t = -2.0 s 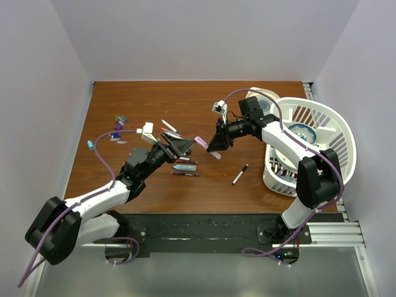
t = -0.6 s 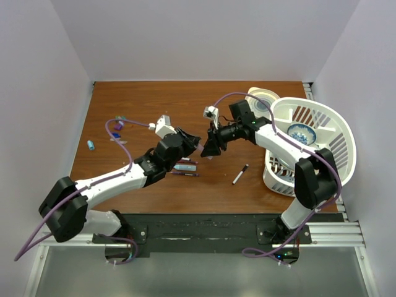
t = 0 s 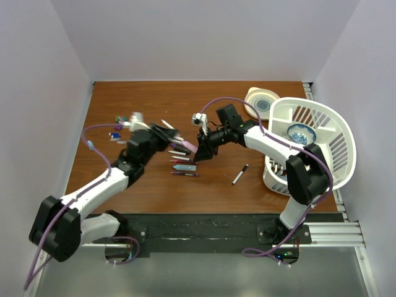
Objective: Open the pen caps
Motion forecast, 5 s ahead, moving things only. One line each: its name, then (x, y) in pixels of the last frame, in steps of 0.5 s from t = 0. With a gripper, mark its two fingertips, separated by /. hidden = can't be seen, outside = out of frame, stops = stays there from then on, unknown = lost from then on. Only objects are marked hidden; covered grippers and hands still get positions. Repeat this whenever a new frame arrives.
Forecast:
pink highlighter: (192, 148) (192, 157) (192, 157) (195, 154) (203, 150) (195, 139) stops
white marker pen: (239, 176) (239, 176) (239, 176) (239, 176) (239, 176) (239, 176) (239, 176) hidden hidden hidden (213, 137)
black marker cap: (246, 168) (246, 168) (246, 168) (246, 168) (246, 168) (246, 168) (246, 168) hidden hidden hidden (221, 144)
robot's left gripper: (175, 132)/(177, 130) (126, 140)/(127, 137) (121, 154)/(122, 150) (116, 150)/(119, 134) (119, 140)/(126, 126) (131, 136)/(142, 133) (133, 137)/(144, 136) (135, 138)/(145, 137) (136, 138)/(146, 138) (136, 138)/(146, 138) (161, 145)/(168, 149)
robot's right gripper: (194, 159)/(195, 156) (196, 169)/(197, 166) (197, 169)/(198, 166) (199, 166)/(201, 163) (209, 161)/(211, 158) (200, 148)/(203, 145) (203, 150)/(209, 143) (239, 184)/(233, 168) (241, 182)/(236, 176) (237, 175)/(236, 175) (213, 134)/(213, 134)

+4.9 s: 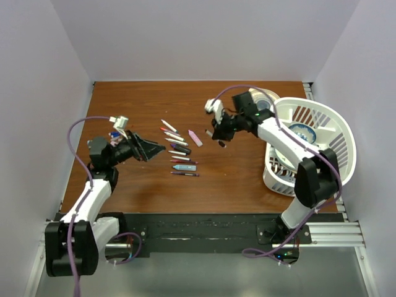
white marker pen: (214, 137) (207, 134) (206, 131) (208, 128) (216, 119) (218, 116) (214, 127) (211, 134) (209, 137) (198, 143) (194, 150)
black marker cap: (222, 144) (210, 146) hidden hidden hidden hidden hidden (126, 140) (126, 140) hidden hidden
robot's left gripper: (158, 144)/(165, 147) (185, 152)/(193, 158) (208, 142)/(213, 143) (214, 146)/(215, 146) (210, 157)/(211, 157) (192, 169)/(193, 169) (144, 154)/(145, 153) (124, 152)/(126, 148) (118, 152)/(124, 139) (124, 132)/(137, 124) (123, 139)/(139, 136)
robot's right gripper: (213, 138)/(213, 137) (203, 126)/(203, 126) (206, 129)/(206, 129) (207, 130)/(208, 130) (205, 130)/(206, 130) (219, 110)/(219, 110) (213, 132)/(213, 132) (211, 135)/(211, 135) (210, 135)/(210, 135) (198, 144)/(198, 144) (196, 148)/(199, 146)

